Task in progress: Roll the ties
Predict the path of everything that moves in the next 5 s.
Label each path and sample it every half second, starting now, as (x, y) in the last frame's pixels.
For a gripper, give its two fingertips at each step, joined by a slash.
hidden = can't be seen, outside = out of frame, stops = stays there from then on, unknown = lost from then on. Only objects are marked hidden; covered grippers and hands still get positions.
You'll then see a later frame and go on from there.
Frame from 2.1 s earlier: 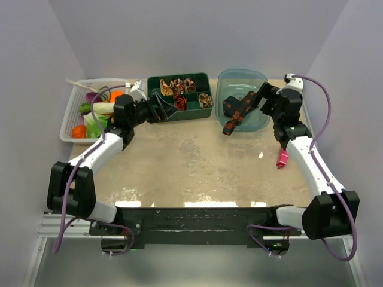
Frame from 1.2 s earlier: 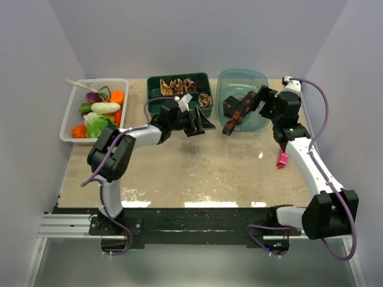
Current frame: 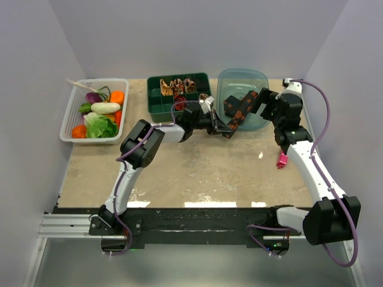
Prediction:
dark tie with orange flowers: (239, 110) (239, 108) (226, 101) (209, 107) (202, 106) (198, 104) (194, 107) (192, 116) (201, 127) (218, 150) (219, 164)
robot's left gripper: (232, 131)/(232, 131) (233, 115)/(233, 115) (214, 70)/(214, 71) (188, 75)/(188, 75) (181, 79)/(181, 79) (174, 81)/(175, 82) (169, 90)/(170, 91) (165, 90)/(166, 91) (167, 102)/(167, 102) (187, 118)/(187, 118) (182, 136)/(182, 136)
robot's right gripper: (253, 102)/(274, 107) (252, 103)/(273, 109) (239, 102)/(256, 111) (224, 107)/(235, 119) (215, 119)/(224, 133) (214, 115)/(220, 131) (213, 112)/(217, 125) (214, 116)/(215, 118) (226, 112)/(226, 112) (249, 135)/(249, 136) (255, 146)/(255, 147)

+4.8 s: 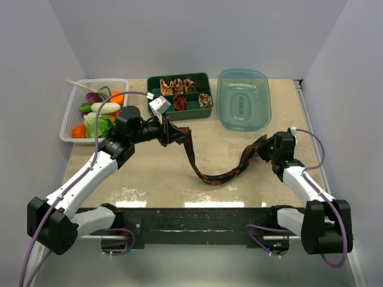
dark tie with orange flowers: (220, 164) (218, 163) (216, 161) (216, 159) (217, 160) (216, 160) (213, 159) (211, 159) (210, 160) (209, 161) (208, 162)
pink box: hidden hidden hidden (284, 151) (284, 151) (284, 151) (285, 151) (286, 151) (289, 151) stops
robot's left gripper: (186, 133)/(186, 133) (174, 136)/(174, 136) (170, 129)/(170, 129) (171, 142)/(171, 142) (166, 152)/(166, 152) (160, 153)/(160, 153) (149, 161)/(150, 161) (144, 165)/(144, 165) (141, 163)/(143, 164) (136, 164)/(147, 166) (127, 158)/(146, 161)
robot's right gripper: (254, 145)/(254, 146) (254, 150)/(255, 151) (256, 150)/(257, 151) (248, 146)/(259, 158) (247, 149)/(262, 160) (209, 143)/(228, 144) (188, 154)/(190, 153) (191, 158)/(191, 158) (201, 161)/(201, 161) (203, 164)/(204, 163) (188, 163)/(201, 152)

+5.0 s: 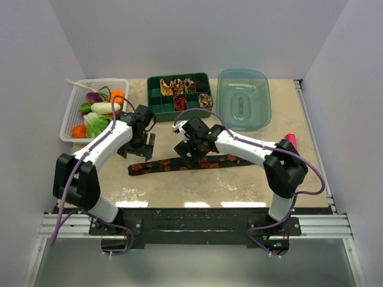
robot's left gripper: (127, 157)/(146, 160) (129, 139)/(148, 139) (131, 140)/(149, 140) (130, 140)/(149, 140) (130, 140)/(149, 140) (130, 140)/(148, 140) (131, 140)/(149, 140) (147, 152)/(151, 151) (156, 171)/(156, 171) (150, 172)/(150, 172) (149, 168)/(149, 168)
robot's right gripper: (187, 164)/(200, 152) (178, 167)/(189, 152) (175, 170)/(184, 153) (174, 172)/(182, 155) (175, 174)/(182, 158) (177, 170)/(182, 159) (179, 164)/(185, 156) (171, 168)/(182, 153) (178, 142)/(192, 133) (176, 145)/(190, 135) (176, 146)/(190, 136)

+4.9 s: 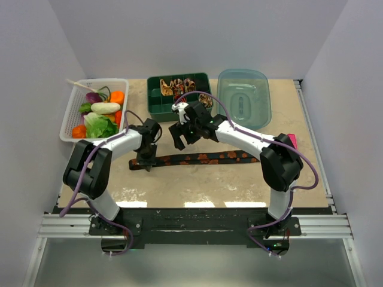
robot's left gripper: (149, 169)/(149, 169) (150, 142)/(159, 142) (138, 153)/(138, 153) (134, 161)/(134, 161) (136, 161)/(136, 161) (124, 156)/(136, 148) (128, 166)/(136, 158) (130, 165)/(136, 159) (128, 164)/(134, 158) (128, 162)/(133, 158) (131, 160)/(131, 160)
robot's right gripper: (176, 146)/(190, 136) (175, 146)/(188, 137) (166, 149)/(179, 141) (159, 147)/(172, 139) (157, 157)/(170, 148) (152, 152)/(156, 150) (150, 156)/(150, 156) (143, 160)/(143, 160) stops

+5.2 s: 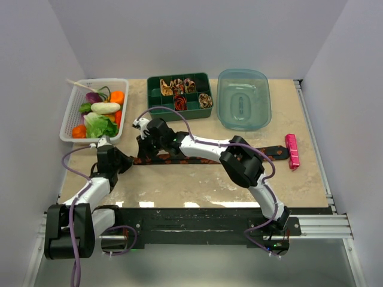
robot's left gripper: (132, 159)/(132, 159) (133, 154)/(133, 154) (136, 153)/(136, 153) (138, 153)/(138, 153) (144, 154)/(144, 154) (143, 151)/(144, 151) (145, 150)/(145, 150) (149, 153)/(150, 153) (152, 154)/(154, 153) (155, 155)/(156, 154) (156, 156)/(156, 156)
robot's right gripper: (139, 157)/(139, 156) (142, 159)/(142, 159) (142, 156)/(142, 156) (142, 158)/(142, 157) (142, 157)/(143, 157) (148, 155)/(148, 155) (153, 150)/(154, 150) (160, 144)/(160, 144) (160, 145)/(160, 144) (160, 149)/(161, 149) (156, 153)/(156, 153)

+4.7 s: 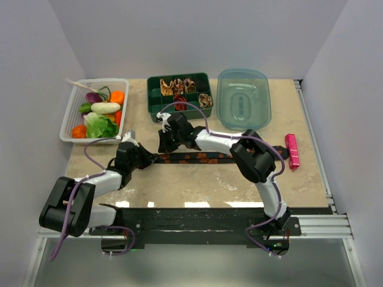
robot's left gripper: (156, 156)/(156, 156) (155, 157)/(155, 157) (152, 148)/(155, 147) (136, 152)/(144, 146) (142, 161)/(148, 156) (145, 159)/(145, 159) (144, 158)/(144, 158) (141, 155)/(142, 155) (144, 151)/(144, 151) stops
robot's right gripper: (159, 151)/(159, 151) (154, 155)/(155, 155) (156, 158)/(156, 158) (156, 158)/(156, 158) (155, 158)/(155, 158) (155, 158)/(155, 158) (155, 159)/(155, 158) (155, 158)/(155, 158) (154, 157)/(154, 157) (153, 157)/(153, 157) (146, 150)/(146, 150)

